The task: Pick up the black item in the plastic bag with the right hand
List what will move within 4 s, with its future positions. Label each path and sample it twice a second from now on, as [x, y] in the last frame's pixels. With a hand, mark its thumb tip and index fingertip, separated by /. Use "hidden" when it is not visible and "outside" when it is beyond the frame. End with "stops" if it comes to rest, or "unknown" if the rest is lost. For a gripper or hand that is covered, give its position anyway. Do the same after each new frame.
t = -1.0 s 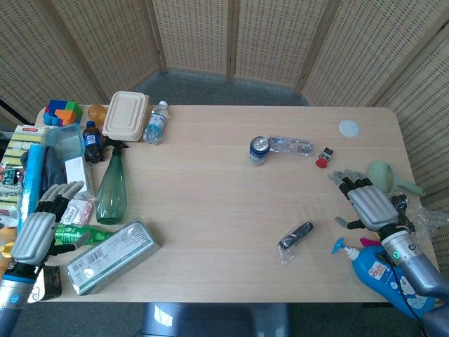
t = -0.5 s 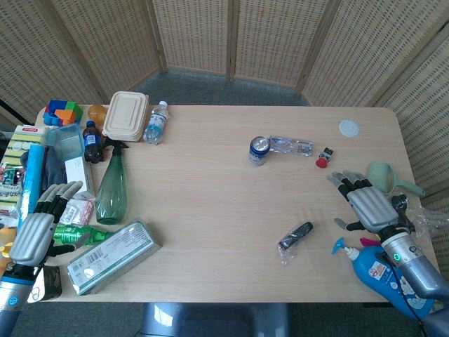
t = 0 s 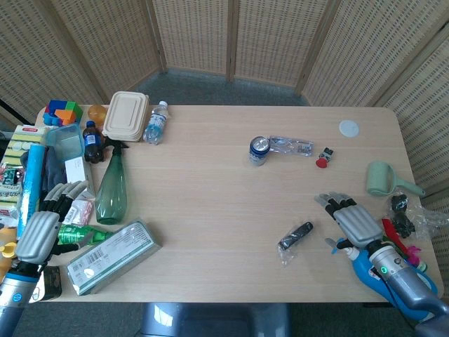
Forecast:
black item in clear plastic bag: [295, 237] [295, 237] [295, 237] [295, 237] [295, 240] [297, 240] [300, 220] [307, 187] [319, 151]
left robot hand: [93, 232]/[88, 182] [90, 233]/[85, 183] [88, 234]/[82, 183] [86, 234]/[79, 184] stops
right robot hand: [326, 239]/[314, 197] [309, 245]/[295, 207] [304, 247]/[289, 212] [304, 246]/[290, 216] [303, 246]/[297, 230] [304, 245]/[299, 231] [307, 225]/[304, 212] [312, 192]/[314, 178] [326, 161]/[329, 145]

